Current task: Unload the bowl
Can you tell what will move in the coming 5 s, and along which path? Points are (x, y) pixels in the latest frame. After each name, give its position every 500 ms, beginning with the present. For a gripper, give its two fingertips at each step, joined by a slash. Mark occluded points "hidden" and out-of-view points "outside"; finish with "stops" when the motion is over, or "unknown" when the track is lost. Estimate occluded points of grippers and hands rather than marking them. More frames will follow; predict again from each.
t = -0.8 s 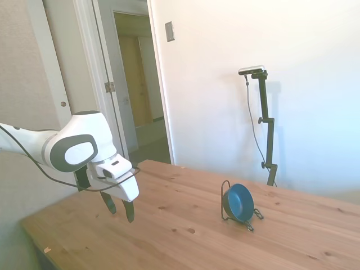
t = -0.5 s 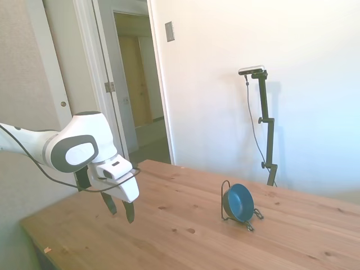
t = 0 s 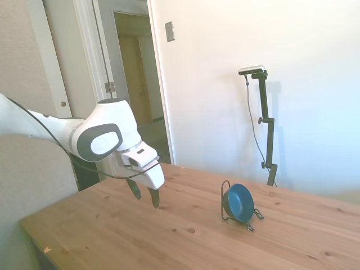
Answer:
gripper: (157, 205)/(140, 197) (190, 197)/(173, 189) (214, 198)/(195, 189) (238, 198)/(216, 189) (243, 199)/(219, 190) (238, 204)/(215, 196) (234, 199)/(211, 192) (235, 203)/(211, 196) (232, 205)/(218, 201) (229, 202)/(224, 200) (226, 198)/(226, 198)

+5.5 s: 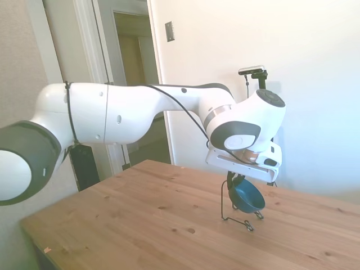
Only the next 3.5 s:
blue bowl: (246, 196) (226, 192) (192, 211) (184, 219) (177, 228) (170, 235) stops
gripper: (230, 188)/(230, 188) (208, 184)/(208, 184) (173, 208)/(173, 208) (154, 235)/(154, 235) (154, 237)/(154, 237) (157, 240)/(150, 241) (160, 235)/(141, 236) (173, 212)/(149, 208)

